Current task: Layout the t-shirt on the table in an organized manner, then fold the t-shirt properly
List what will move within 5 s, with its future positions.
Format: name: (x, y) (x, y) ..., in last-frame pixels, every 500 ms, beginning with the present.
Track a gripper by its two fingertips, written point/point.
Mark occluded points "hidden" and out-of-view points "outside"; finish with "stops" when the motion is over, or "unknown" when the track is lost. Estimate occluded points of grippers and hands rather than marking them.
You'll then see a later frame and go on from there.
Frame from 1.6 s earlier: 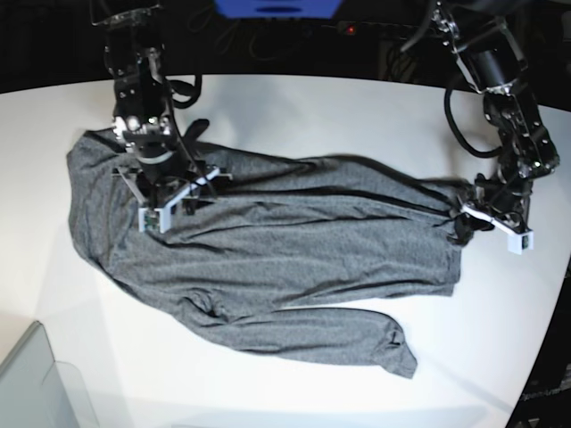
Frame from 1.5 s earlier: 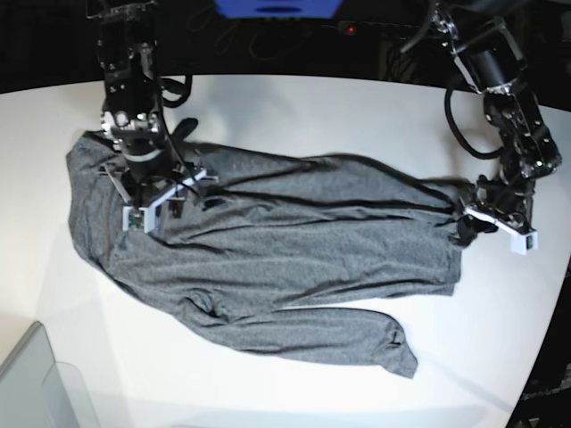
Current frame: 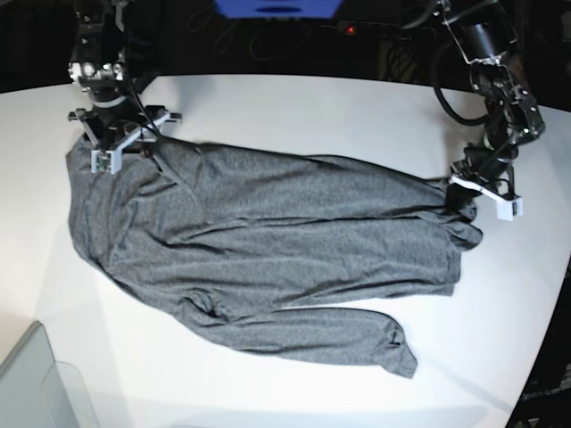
grey long-sleeved t-shirt: (257, 244) (260, 236) (263, 228) (266, 222) (270, 218) (273, 216) (272, 205) (272, 198) stops
robot's left gripper: (453, 203)/(450, 204) (462, 201)/(460, 202) (475, 199)/(473, 200) (475, 174)/(473, 175) (484, 173)/(482, 174) (490, 170)/(488, 170) (489, 158)/(487, 159) (489, 147)/(486, 147) (500, 147)/(478, 147) (531, 163)/(510, 168) (526, 227)/(507, 236)
robot's right gripper: (148, 152)/(123, 150) (137, 145)/(114, 144) (133, 127)/(109, 128) (133, 115)/(108, 117) (124, 109)/(100, 111) (140, 144)/(114, 145) (153, 125)/(129, 127) (137, 121)/(112, 122) (193, 139)/(165, 143) (315, 114)/(288, 128) (346, 107)/(322, 122)

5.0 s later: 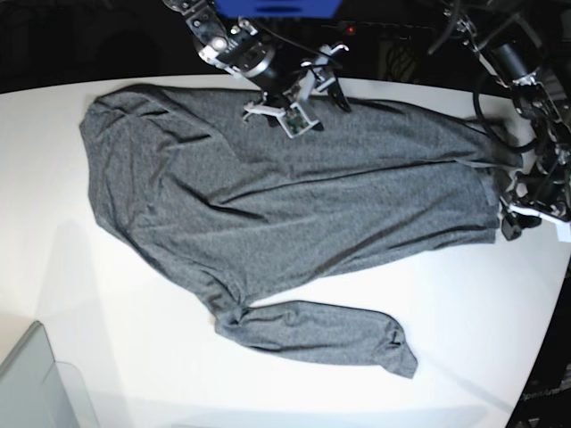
grey long-sleeved t-shirt: (270, 196) (270, 196) (270, 196) (270, 196) (271, 197) (271, 197) (271, 197) (271, 197) (277, 204) (281, 210) (284, 214)
robot's left gripper: (526, 227)/(507, 236) (502, 230)/(484, 239) (488, 239)/(469, 248) (477, 241)/(468, 245) (484, 267)/(476, 271) (486, 265)/(478, 269) (496, 238)/(468, 249) (481, 248)/(480, 248) (475, 287)/(474, 287) (478, 305)/(477, 306) (475, 326)/(473, 326)
robot's right gripper: (346, 107)/(322, 122) (351, 116)/(328, 132) (394, 104)/(374, 125) (381, 115)/(361, 132) (369, 116)/(349, 133) (366, 116)/(347, 133) stops

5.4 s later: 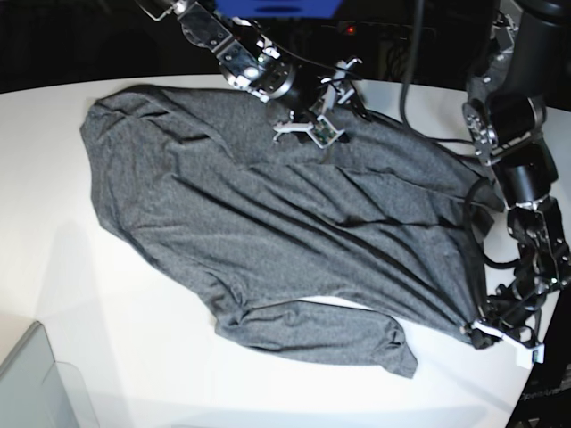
grey long-sleeved t-shirt: (285, 217) (283, 214) (283, 214) (283, 214) (285, 213) (300, 204) (304, 201) stops
robot's left gripper: (476, 343)/(475, 344) (479, 338)/(445, 348) (525, 241)/(488, 251) (498, 183)/(464, 193) (477, 189)/(475, 190) (499, 152)/(497, 153) (508, 148)/(506, 149) (521, 148)/(501, 154) (554, 204)/(535, 214) (507, 285)/(489, 294) (485, 278)/(467, 285)
robot's right gripper: (363, 115)/(343, 132) (363, 112)/(343, 129) (358, 122)/(336, 140) (342, 113)/(320, 131) (336, 109)/(314, 128) (302, 121)/(279, 138) (223, 143)/(198, 153) (204, 152)/(179, 160) (195, 197)/(163, 205) (171, 230)/(139, 235) (167, 249)/(137, 253)

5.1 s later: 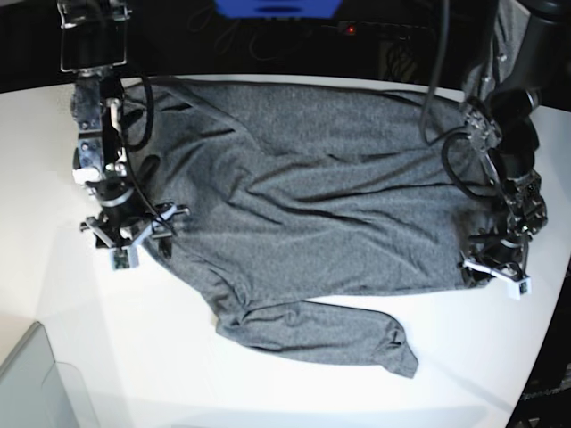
grey long-sleeved t-shirt: (304, 201) (304, 201) (304, 201) (302, 202) (308, 207) (311, 203) (314, 194) (310, 185) (306, 176) (305, 174) (305, 170)
robot's left gripper: (484, 277)/(465, 284) (475, 275)/(475, 275) (477, 282)/(476, 282) (477, 282)/(477, 282) (506, 307)/(505, 307) (510, 293)/(509, 293) (527, 274)/(526, 274) (534, 222)/(533, 222) (527, 186)/(526, 186) (549, 206)/(548, 206) outside
robot's right gripper: (169, 253)/(140, 256) (183, 280)/(156, 285) (208, 276)/(183, 282) (179, 279)/(178, 279) (173, 303)/(172, 303) (151, 295)/(150, 295) (140, 262)/(139, 263) (131, 210)/(130, 211) (140, 178)/(139, 178) (134, 186)/(133, 186) (136, 177)/(135, 177)

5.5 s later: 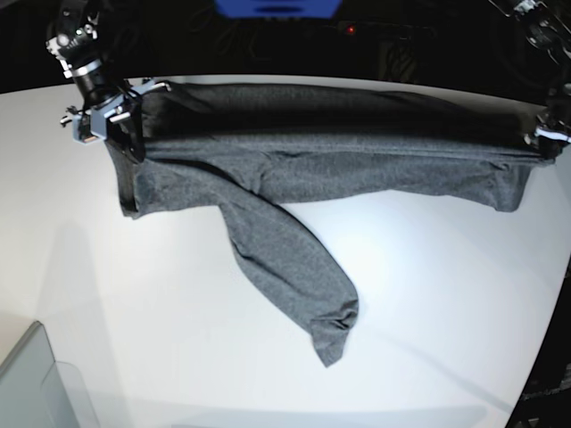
robot's left gripper: (547, 155)/(546, 156) (524, 151)/(523, 151) (535, 138)/(523, 143) (552, 146)/(532, 153) (525, 178)/(509, 189) (533, 245)/(512, 252) (420, 284)/(394, 282) (550, 214)/(527, 220) (561, 198)/(539, 205) stops
robot's right gripper: (141, 157)/(140, 157) (144, 147)/(143, 147) (144, 141)/(143, 141) (148, 135)/(129, 140) (172, 187)/(146, 196) (228, 197)/(203, 211) (234, 209)/(210, 224) (282, 234)/(262, 250) (303, 224)/(285, 239) (298, 229)/(297, 230) (328, 256)/(326, 257)

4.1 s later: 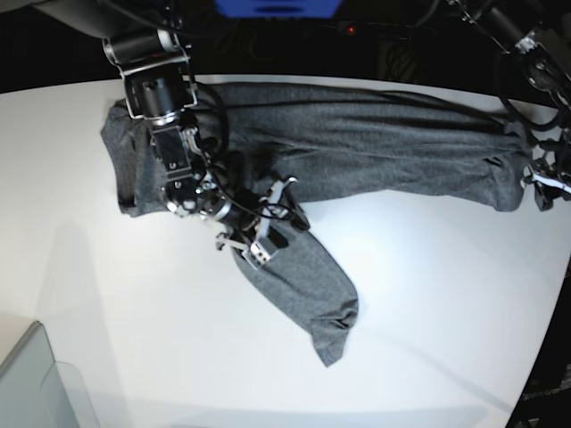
grey long-sleeved t-shirt: (304, 167) (305, 166) (306, 161) (308, 156) (309, 151) stops
robot's left gripper: (561, 198)/(540, 206) (560, 200)/(538, 207) (561, 201)/(540, 208) outside/(551, 212) (562, 215)/(540, 223) (455, 279)/(414, 272) (353, 247)/(316, 226) (348, 247)/(310, 232) (331, 237)/(319, 232) (385, 269)/(383, 269) (523, 228)/(522, 228)
robot's right gripper: (304, 223)/(286, 238) (301, 229)/(300, 230) (339, 256)/(337, 258) (408, 157)/(407, 159) (402, 119)/(399, 127) (332, 136)/(311, 157) (227, 165)/(203, 179) (224, 163)/(200, 177) (216, 160)/(193, 173) stops

